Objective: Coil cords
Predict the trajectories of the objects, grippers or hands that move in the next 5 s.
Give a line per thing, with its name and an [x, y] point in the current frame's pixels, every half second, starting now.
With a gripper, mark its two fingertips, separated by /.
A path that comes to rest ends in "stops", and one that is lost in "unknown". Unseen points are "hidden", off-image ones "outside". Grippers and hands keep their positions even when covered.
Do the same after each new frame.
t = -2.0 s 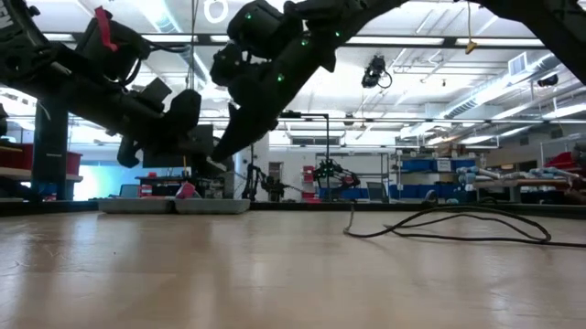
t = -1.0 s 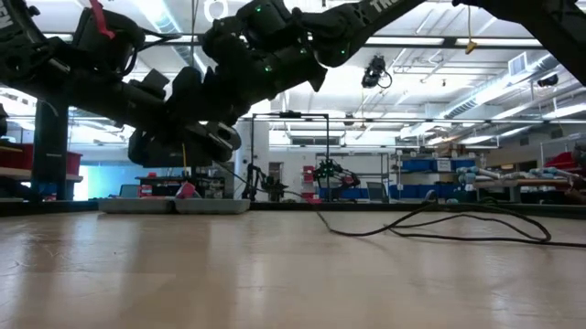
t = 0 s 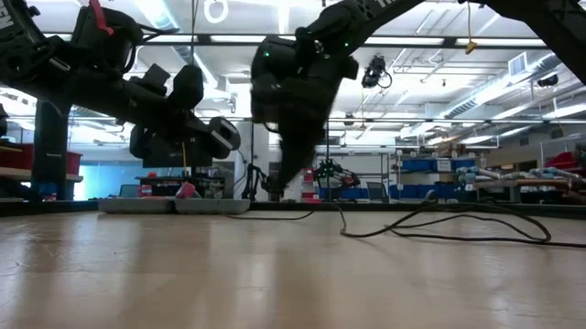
black spool with white strips: [220, 138] [221, 135] [226, 119] [233, 104] [237, 97] [239, 94] [238, 94] [233, 108] [218, 133] [221, 131] [224, 112]
robot's left gripper: [211, 131]/[211, 131] [212, 128]/[212, 128] [220, 109]/[220, 109] [225, 96]/[225, 96] [230, 89]/[230, 89] [230, 87]/[230, 87] [230, 86]/[230, 86] [230, 89]/[230, 89] [217, 126]/[217, 126] [216, 120]/[216, 120] [218, 109]/[218, 109]
robot's right gripper: [284, 183]/[284, 186] [349, 146]/[349, 146] [322, 116]/[322, 116] [265, 144]/[266, 145] [255, 150]/[263, 155] [246, 138]/[255, 145] [246, 150]/[249, 153] [225, 169]/[226, 169] [195, 147]/[195, 147] [238, 205]/[238, 205] [312, 202]/[312, 202]

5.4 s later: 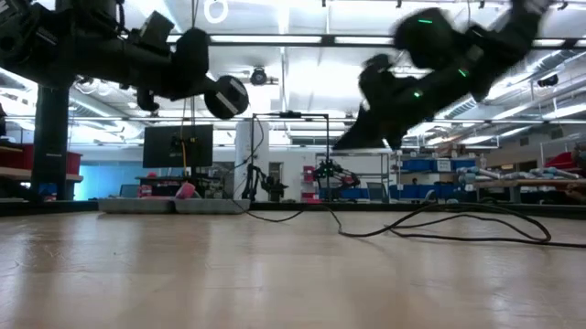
black spool with white strips: [226, 97] [230, 82] [230, 81] [230, 80] [231, 79] [229, 80] [228, 79] [229, 72] [231, 65] stops
robot's left gripper: [220, 87]/[220, 87] [223, 72]/[223, 72] [223, 69]/[223, 69] [223, 69]/[223, 69] [224, 67]/[224, 67] [224, 66]/[224, 66] [220, 66]/[220, 66] [225, 51]/[225, 51] stops
robot's right gripper: [331, 147]/[332, 147] [283, 122]/[283, 123] [268, 122]/[271, 125] [265, 120]/[271, 127] [258, 125]/[261, 128] [249, 143]/[249, 143] [262, 153]/[262, 153] [289, 129]/[290, 131] [261, 111]/[267, 118] [261, 109]/[267, 117] [260, 109]/[261, 111]

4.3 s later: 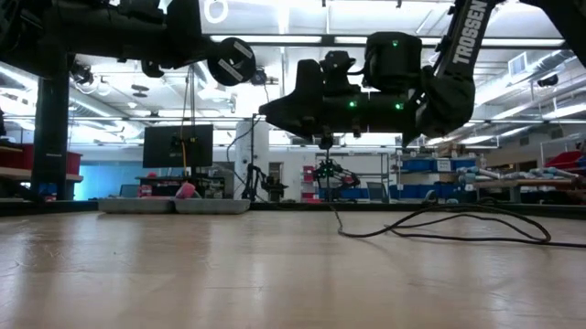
black spool with white strips: [232, 61] [232, 60] [226, 72] [222, 83] [226, 80] [230, 99] [234, 113] [234, 123] [232, 127] stops
robot's left gripper: [224, 49]/[224, 49] [224, 48]/[224, 48] [224, 48]/[224, 48] [211, 77]/[211, 77] [220, 71]/[220, 71] [225, 88]/[225, 88] [231, 100]/[231, 100] [231, 107]/[231, 107] [230, 110]/[230, 110] [229, 115]/[229, 115] [228, 115]/[228, 115]
robot's right gripper: [260, 111]/[266, 119] [260, 107]/[264, 113] [262, 127]/[262, 127] [215, 120]/[215, 120] [208, 110]/[208, 110] [204, 103]/[204, 103] [228, 93]/[228, 93] [244, 103]/[244, 103] [256, 118]/[257, 120] [280, 141]/[281, 142] [314, 138]/[315, 140]

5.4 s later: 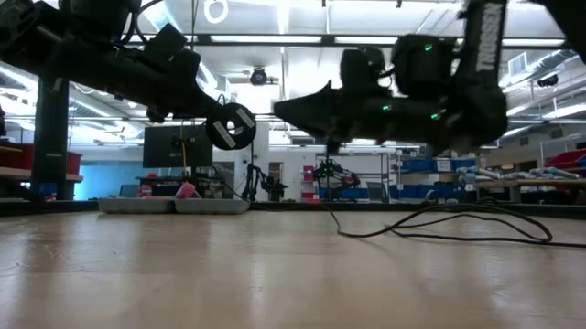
black spool with white strips: [231, 126] [231, 125] [230, 122] [230, 122] [231, 122] [239, 100] [230, 100] [227, 94] [225, 89] [221, 94] [219, 96]
black cord: [398, 222] [398, 222] [398, 222] [398, 222] [398, 221] [406, 210] [404, 211] [402, 211] [399, 213] [396, 217] [395, 214]
robot's left gripper: [229, 112]/[229, 112] [228, 110]/[228, 110] [228, 108]/[228, 108] [228, 107]/[228, 107] [228, 108]/[228, 108] [233, 87]/[233, 87] [233, 83]/[233, 83] [234, 79]/[234, 79] [230, 76]/[230, 76] [224, 85]/[224, 85] [221, 87]/[221, 87]
robot's right gripper: [272, 109]/[273, 112] [223, 136]/[225, 143] [200, 133]/[204, 141] [204, 144]/[205, 144] [236, 112]/[236, 112] [288, 134]/[288, 134] [236, 151]/[236, 151] [256, 143]/[256, 143] [229, 133]/[230, 133] [220, 115]/[225, 122] [308, 123]/[310, 127]

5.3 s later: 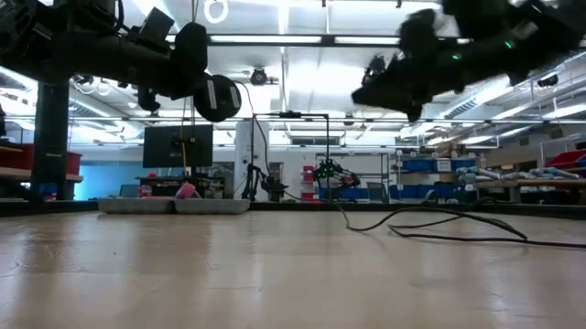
black spool with white strips: [217, 98] [218, 97] [219, 97] [220, 97] [220, 97] [224, 87] [226, 85] [227, 83] [228, 82] [230, 88] [234, 100]
robot's left gripper: [221, 85]/[221, 85] [222, 84]/[222, 84] [227, 81]/[227, 81] [227, 84]/[227, 84] [227, 82]/[227, 82] [231, 72]/[231, 72] [232, 70]/[232, 70] [234, 63]/[234, 63] [235, 63]/[235, 63] [234, 73]/[237, 69] [220, 71]/[223, 65]
robot's right gripper: [351, 97]/[352, 100] [285, 81]/[288, 85] [247, 90]/[251, 96] [257, 80]/[260, 87] [247, 75]/[250, 83] [246, 89]/[249, 96] [249, 90]/[251, 97] [247, 82]/[248, 86] [246, 81]/[246, 81] [247, 87]/[247, 87] [250, 96]/[250, 96]

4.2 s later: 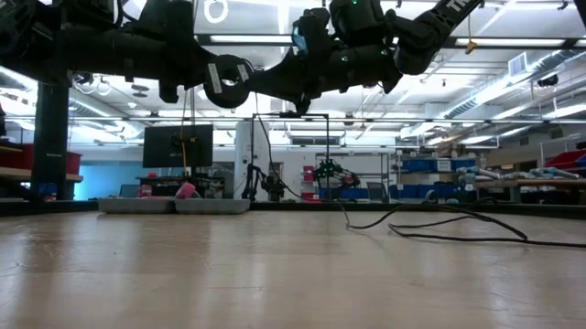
black spool with white strips: [228, 81] [232, 93] [235, 104] [239, 113] [243, 113] [246, 114] [247, 115] [248, 113] [236, 103] [234, 99] [233, 99]
robot's left gripper: [235, 68]/[236, 67] [232, 74]/[236, 68] [213, 76]/[215, 70] [218, 102]/[219, 99] [228, 103]/[229, 98] [238, 109]/[238, 104] [237, 107]/[237, 107] [239, 110]/[239, 110] [223, 101]/[223, 101] [221, 96]/[221, 96] [220, 96]/[220, 96]
robot's right gripper: [247, 84]/[247, 85] [248, 90]/[248, 90] [252, 101]/[252, 101] [260, 107]/[260, 107] [265, 108]/[265, 108] [266, 111]/[266, 111] [267, 113]/[267, 113] [297, 110]/[296, 114] [359, 135]/[359, 136] [292, 135]/[294, 136] [266, 139]/[271, 141]

